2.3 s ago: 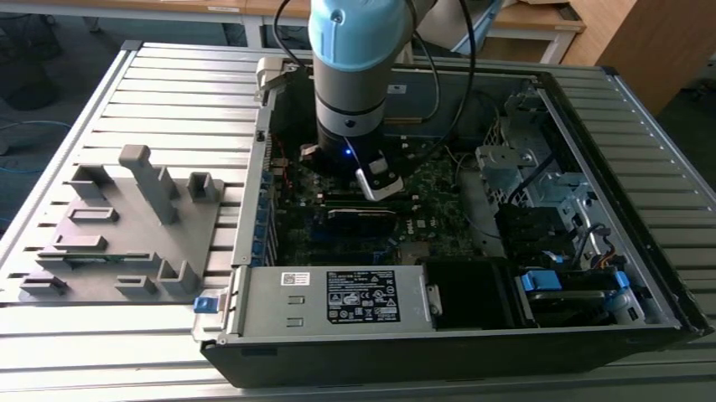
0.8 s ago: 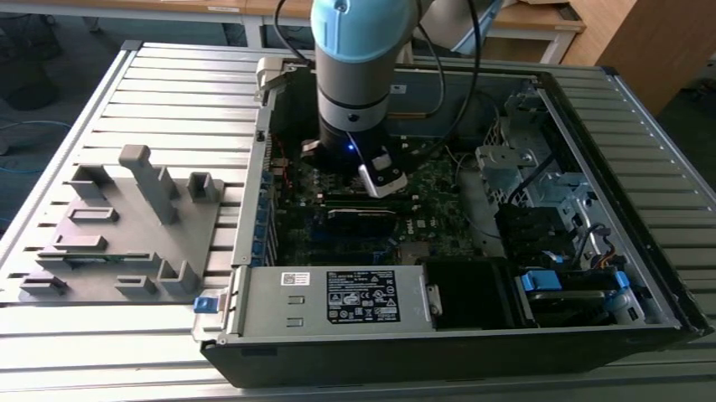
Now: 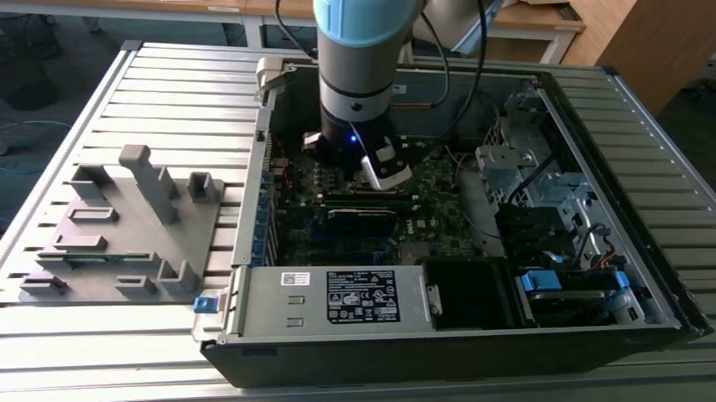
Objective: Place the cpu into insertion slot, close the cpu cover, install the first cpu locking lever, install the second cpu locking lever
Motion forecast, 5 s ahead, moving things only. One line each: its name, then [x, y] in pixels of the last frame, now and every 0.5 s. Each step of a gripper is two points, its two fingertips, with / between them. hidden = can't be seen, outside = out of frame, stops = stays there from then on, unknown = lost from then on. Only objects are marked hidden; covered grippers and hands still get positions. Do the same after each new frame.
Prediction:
gripper: [352, 180]/[351, 180] [352, 173]/[351, 173] [353, 168]/[352, 168] [354, 166]/[354, 166] [361, 166]/[360, 166] [367, 167]/[366, 167] [368, 170]/[367, 170] [369, 174]/[368, 174] [367, 178]/[367, 178] [363, 182]/[362, 182] [359, 185]/[359, 185]

